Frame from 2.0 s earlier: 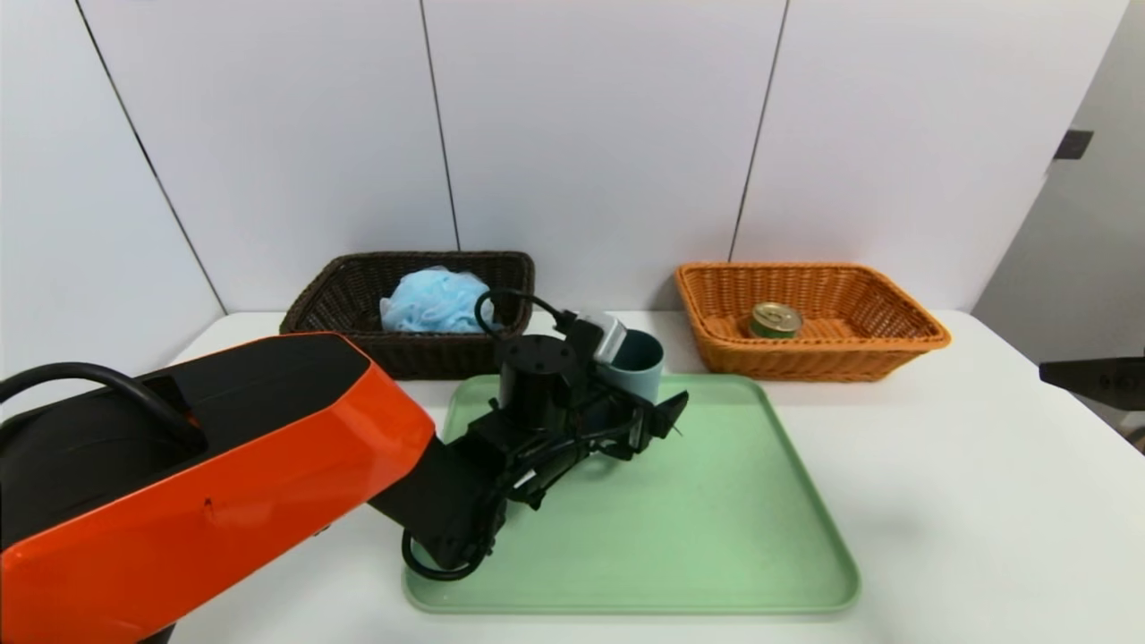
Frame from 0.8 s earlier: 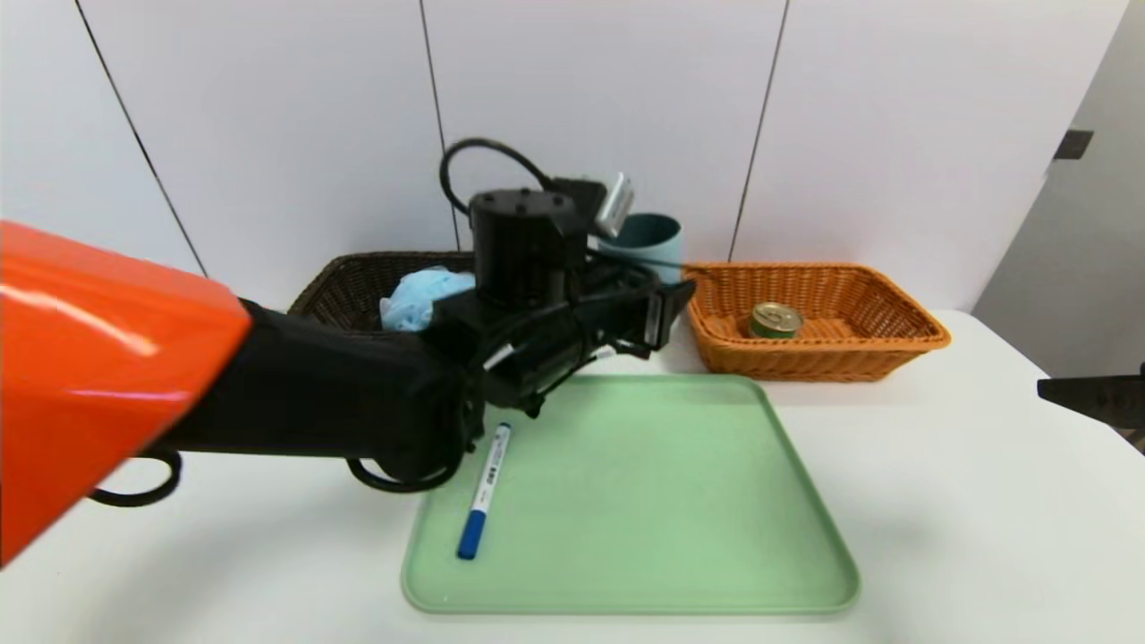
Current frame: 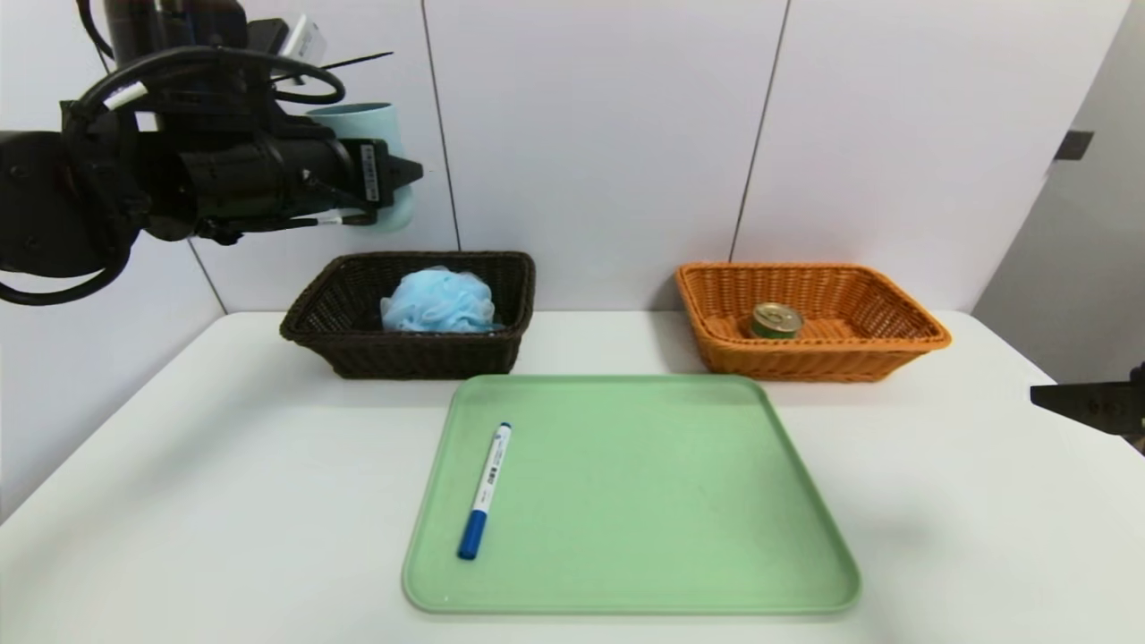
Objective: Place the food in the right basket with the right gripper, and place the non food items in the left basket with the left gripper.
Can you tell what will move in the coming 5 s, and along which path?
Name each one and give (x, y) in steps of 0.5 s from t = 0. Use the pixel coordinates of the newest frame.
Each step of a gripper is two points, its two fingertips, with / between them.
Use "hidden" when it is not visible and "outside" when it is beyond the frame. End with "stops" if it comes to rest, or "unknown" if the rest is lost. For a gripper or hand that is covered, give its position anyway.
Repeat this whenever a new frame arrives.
light blue cup: (361, 168) (341, 234) (351, 260) (352, 263) (348, 301) (348, 306) (349, 306) (349, 306) (349, 306) hidden (349, 306)
robot's left gripper: (362, 169)/(419, 169) (329, 235)/(380, 234) (342, 260)/(390, 260) (344, 263)/(392, 262) (340, 266)/(398, 266) (320, 223)/(391, 226) (281, 161)/(370, 171) (279, 188)/(380, 207) (348, 300)/(457, 320) (414, 368)/(511, 393) (440, 416)/(531, 442)
robot's right gripper: (1040, 397)/outside (1043, 387)/outside (1046, 387)/outside (1041, 371)/outside (1041, 371)/outside (1042, 377)/outside (1040, 380)/outside (1037, 382)/outside stops

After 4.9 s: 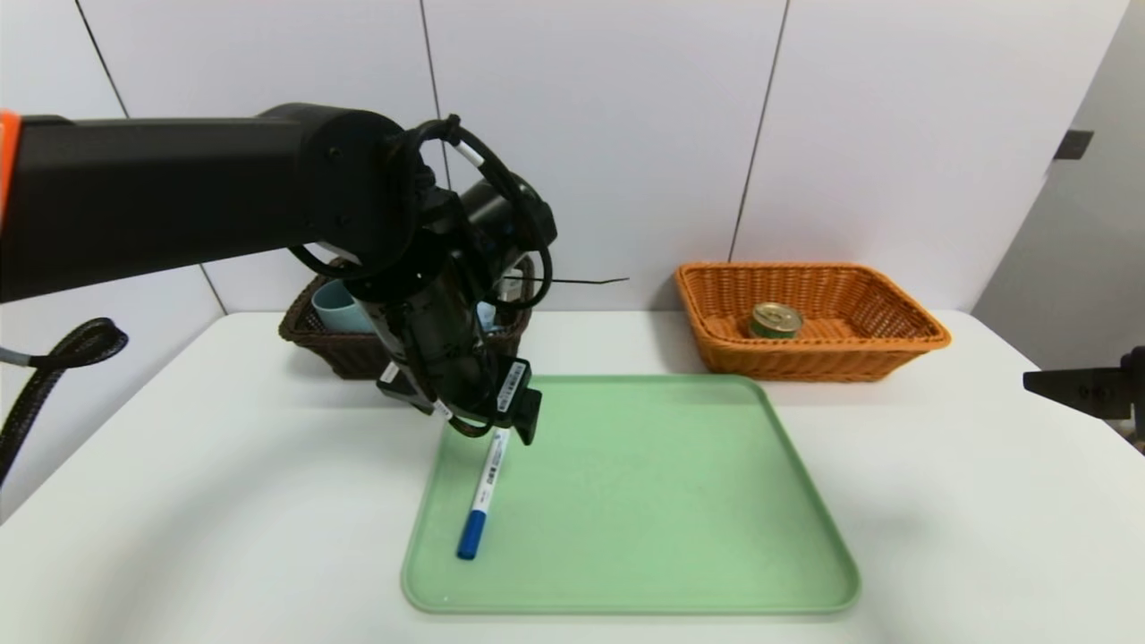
robot's left gripper: (433, 406)/(526, 432) (446, 432)/(535, 456) (451, 442)/(538, 465) (459, 446)/(543, 468) (454, 455)/(537, 476) (455, 460)/(538, 479) (453, 459)/(536, 479) (449, 460)/(532, 481) (464, 463)/(518, 476) (487, 467)/(494, 469) (513, 458)/(520, 460)
robot's right gripper: (1031, 383)/outside (1030, 395)/outside (1028, 399)/outside (1030, 400)/outside (1024, 400)/outside (1017, 400)/outside (1012, 402)/outside (1010, 402)/outside (1005, 397)/(1139, 390) stops

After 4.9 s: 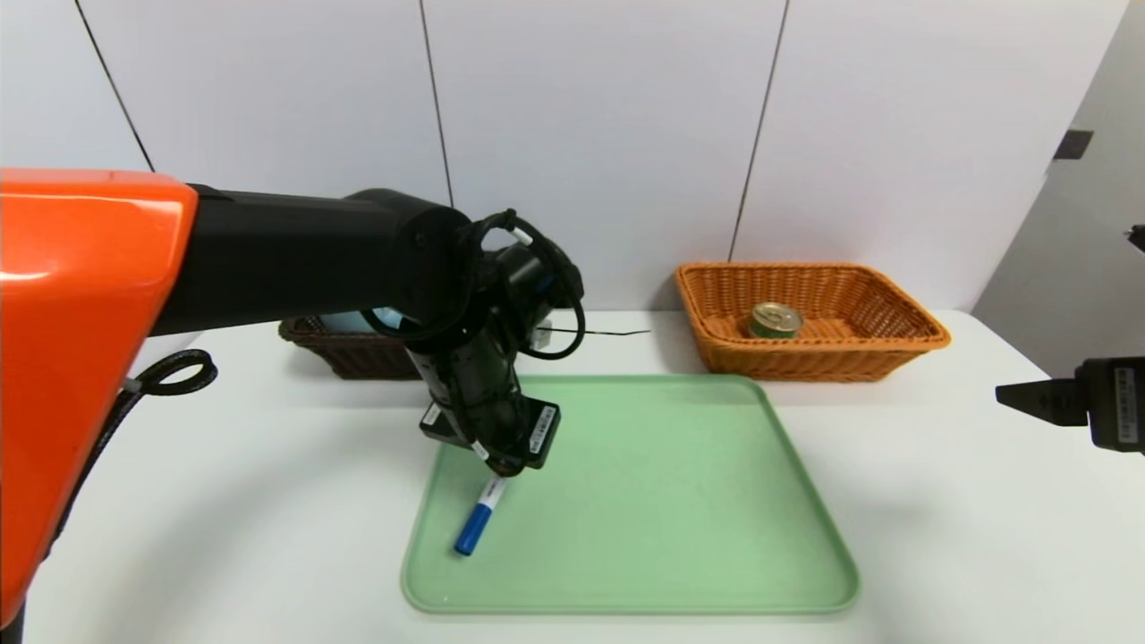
blue and white marker: (492, 490) (553, 389) (497, 204) (417, 193) (380, 210) (381, 228) (378, 249) (374, 279) hidden (360, 284) (360, 284)
robot's left gripper: (504, 460)/(511, 462) (589, 358)/(598, 359) (502, 188)/(510, 186) (389, 170)/(395, 169) (381, 202)/(387, 201) (379, 228)/(385, 227) (377, 225)/(383, 224) (364, 236)/(395, 230) (340, 204)/(399, 193) (256, 163)/(346, 158) (7, 359)/(138, 344)
robot's right gripper: (1004, 397)/(1138, 390) (1003, 405)/(1136, 398) (1001, 404)/(1134, 396) (1000, 398)/(1132, 384) (1004, 397)/(1136, 381) (1002, 396)/(1134, 380) (1006, 396)/(1138, 379) (1008, 395)/(1141, 379) (1013, 395)/outside (1027, 387)/outside (1076, 417)/outside

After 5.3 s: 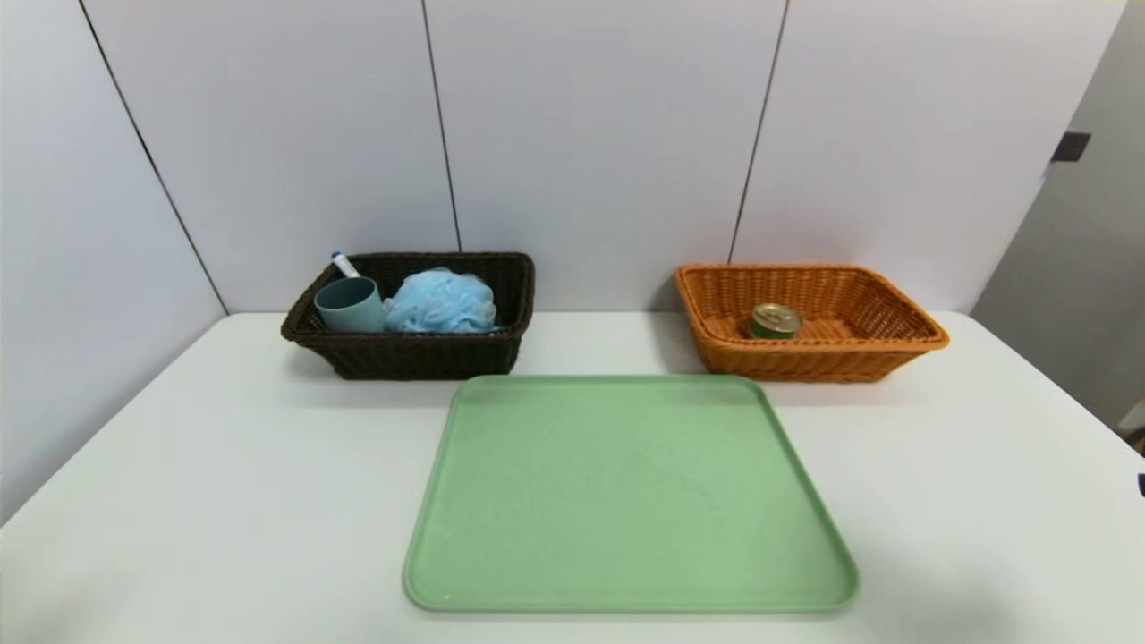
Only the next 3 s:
robot's right gripper: (1143, 477)/outside outside outside outside outside outside outside

